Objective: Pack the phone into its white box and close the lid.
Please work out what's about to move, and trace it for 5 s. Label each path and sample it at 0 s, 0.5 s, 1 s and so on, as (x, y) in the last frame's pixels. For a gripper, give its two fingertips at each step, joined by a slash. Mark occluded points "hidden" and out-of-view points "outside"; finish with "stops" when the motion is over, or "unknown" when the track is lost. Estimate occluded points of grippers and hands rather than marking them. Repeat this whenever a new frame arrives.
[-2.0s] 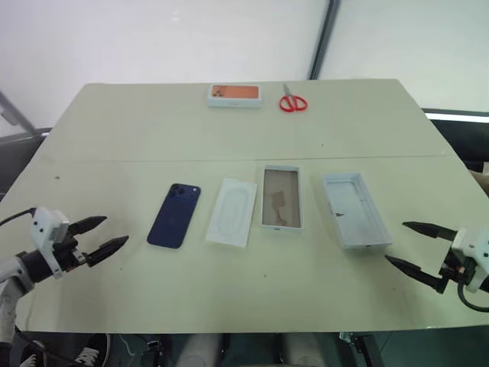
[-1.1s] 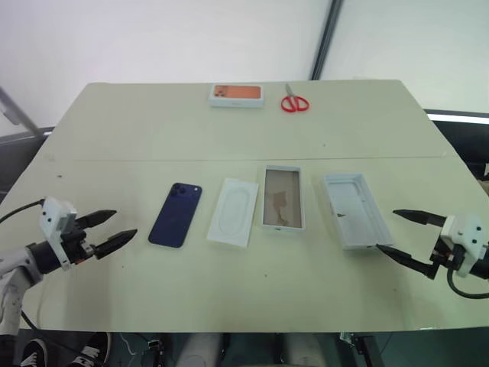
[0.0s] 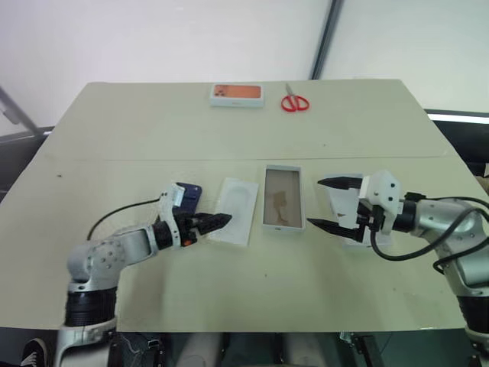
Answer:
white insert tray: (232, 212) (236, 212) (246, 213) (226, 189) (225, 179) (233, 176) (248, 187) (260, 203) (260, 208) (257, 205) (255, 211)
white box base: (283, 199) (283, 199) (287, 199) (285, 199) (273, 202) (259, 210) stops
left gripper: (220, 215)/(232, 216) (232, 214)/(241, 211) (231, 222)/(234, 220) (212, 199)/(215, 198) (210, 190)/(213, 188) (219, 188)/(222, 186) (232, 198)/(236, 197) (245, 212)/(249, 210) (248, 214)/(253, 212) (253, 210)/(262, 207) (251, 205)/(259, 203)
right gripper: (317, 182)/(306, 219) (318, 179)/(306, 216) (319, 177)/(306, 213) (293, 203)/(286, 234) (270, 224)/(267, 237) (253, 229)/(250, 249) (282, 206)/(277, 230) (315, 193)/(308, 215) (312, 193)/(304, 214) (305, 193)/(297, 214) (300, 186)/(290, 207)

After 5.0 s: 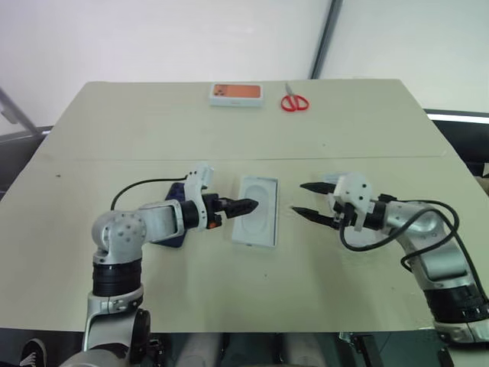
dark blue phone: (175, 215) (175, 215) (175, 215) (175, 215) (175, 215) (175, 215) (173, 216) (182, 217) (183, 214) (186, 212) (184, 204)
left gripper: (251, 205)/(259, 203) (186, 174)/(206, 182) (175, 180)/(194, 191) (168, 188)/(185, 195) (160, 203)/(171, 204) (155, 215)/(163, 211) (163, 219)/(173, 213) (175, 222)/(188, 217) (186, 226)/(197, 222) (191, 225)/(196, 222) (191, 216)/(195, 213)
right gripper: (300, 186)/(290, 207) (252, 200)/(253, 202) (250, 217)/(251, 218) (238, 219)/(238, 221) (216, 218)/(217, 220) (197, 218)/(198, 220) (193, 216)/(193, 218) (195, 217)/(196, 219) (196, 217)/(197, 219) (198, 217)/(199, 219) (221, 214)/(219, 229)

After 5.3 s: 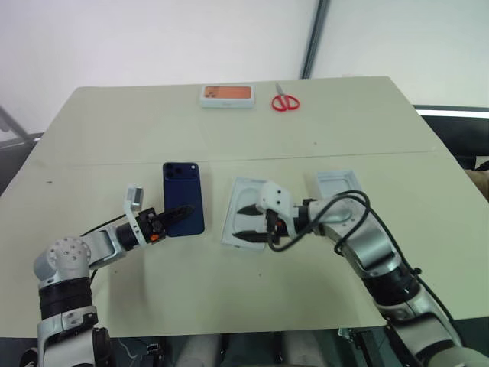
dark blue phone: (183, 199) (187, 199) (193, 199) (198, 200) (202, 199) (216, 200) (231, 211) (236, 214) (239, 215) (241, 216) (241, 219)
left gripper: (190, 211)/(194, 208) (194, 210)/(198, 208) (199, 211)/(203, 209) (205, 211)/(208, 209) (209, 211)/(213, 208) (223, 211)/(227, 209) (237, 222)/(241, 219) (240, 227)/(247, 223) (240, 229)/(251, 225) (231, 226)/(245, 222) (221, 217)/(230, 213)
right gripper: (236, 212)/(231, 235) (241, 229)/(238, 246) (241, 235)/(240, 249) (239, 240)/(240, 255) (237, 235)/(239, 265) (262, 210)/(258, 246) (283, 204)/(273, 236) (281, 201)/(271, 234) (276, 198)/(267, 231) (274, 196)/(265, 229) (271, 196)/(262, 229)

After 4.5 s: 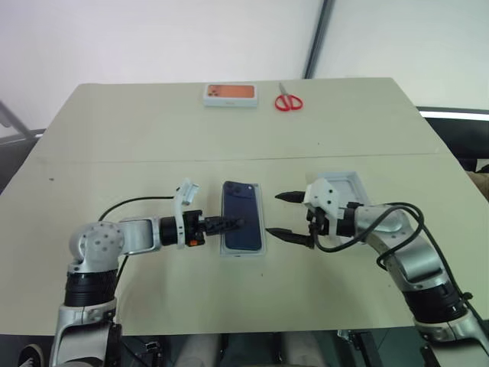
dark blue phone: (241, 216) (241, 219) (244, 219) (248, 219) (274, 224) (300, 228) (298, 227) stops
white insert tray: (243, 218) (243, 218) (243, 218) (248, 219) (275, 224) (301, 228) (299, 227) (296, 226) stops
white box base: (243, 219) (243, 219) (243, 219) (248, 221) (275, 225) (301, 229) (299, 229) (296, 228) stops
white box lid with blue phone picture: (351, 209) (351, 209) (351, 209) (351, 209) (358, 209) (364, 209) (364, 209) (360, 209) (365, 209) stops
left gripper: (231, 226)/(245, 222) (221, 217)/(230, 213) (199, 218)/(202, 216) (225, 222)/(227, 221) (251, 226)/(252, 224) (276, 229)/(277, 228) (266, 219)/(268, 219) (261, 210)/(262, 210) (245, 196)/(252, 204) (225, 187)/(239, 209) (221, 195)/(230, 224)
right gripper: (274, 196)/(265, 229) (271, 196)/(262, 229) (271, 209)/(270, 210) (271, 218)/(270, 219) (296, 221)/(296, 223) (322, 225)/(321, 227) (318, 211)/(317, 213) (316, 192)/(316, 194) (322, 183)/(314, 194) (338, 182)/(319, 208) (349, 194)/(327, 218)

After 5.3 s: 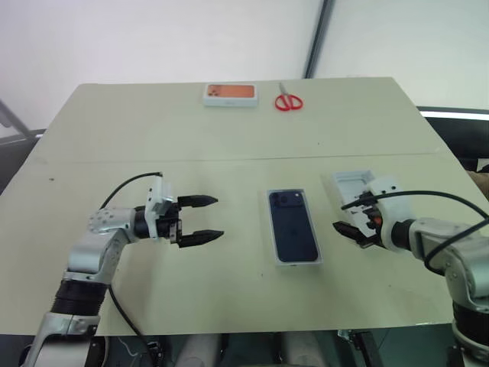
white box lid with blue phone picture: (368, 208) (367, 206) (364, 205) (327, 154) (269, 177) (256, 203) (255, 220) (272, 219) (283, 232) (286, 232) (293, 229)
left gripper: (219, 200)/(225, 232) (219, 205)/(224, 237) (222, 206)/(226, 239) (218, 198)/(225, 227) (209, 189)/(222, 215) (218, 201)/(226, 217) (237, 221)/(239, 223) (261, 216)/(263, 217) (282, 214)/(283, 216) (246, 231)/(248, 232) (259, 221)/(261, 223)
right gripper: (355, 201)/(332, 224) (352, 205)/(337, 226) (348, 211)/(343, 228) (314, 172)/(310, 174) (268, 196)/(264, 197) (255, 219)/(251, 220) (252, 230)/(249, 231) (274, 217)/(270, 219) (332, 200)/(320, 204) (313, 210)/(311, 212) (316, 211)/(314, 213)

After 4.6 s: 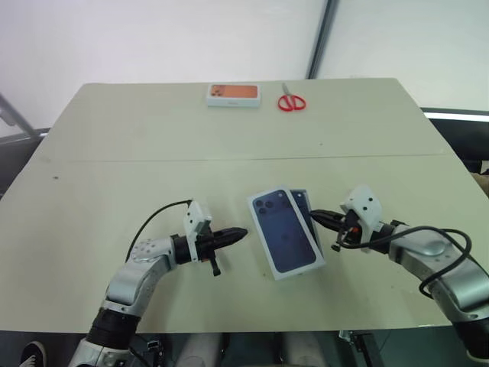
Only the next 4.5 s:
white box lid with blue phone picture: (286, 232) (295, 228) (302, 224) (304, 223) (303, 223) (304, 224) (303, 225) (302, 225) stops
left gripper: (247, 230)/(248, 232) (262, 219)/(264, 221) (273, 214)/(274, 216) (274, 216)/(276, 218) (274, 216)/(275, 217) (265, 213)/(266, 214) (293, 195)/(294, 197) (299, 194)/(300, 196) (297, 199)/(298, 200) (295, 213)/(296, 215)
right gripper: (310, 212)/(309, 213) (317, 211)/(316, 213) (323, 211)/(321, 212) (324, 211)/(322, 213) (322, 213)/(321, 215) (324, 215)/(322, 216) (318, 205)/(316, 207) (315, 207)/(313, 209) (312, 214)/(311, 215) (309, 222)/(307, 223)

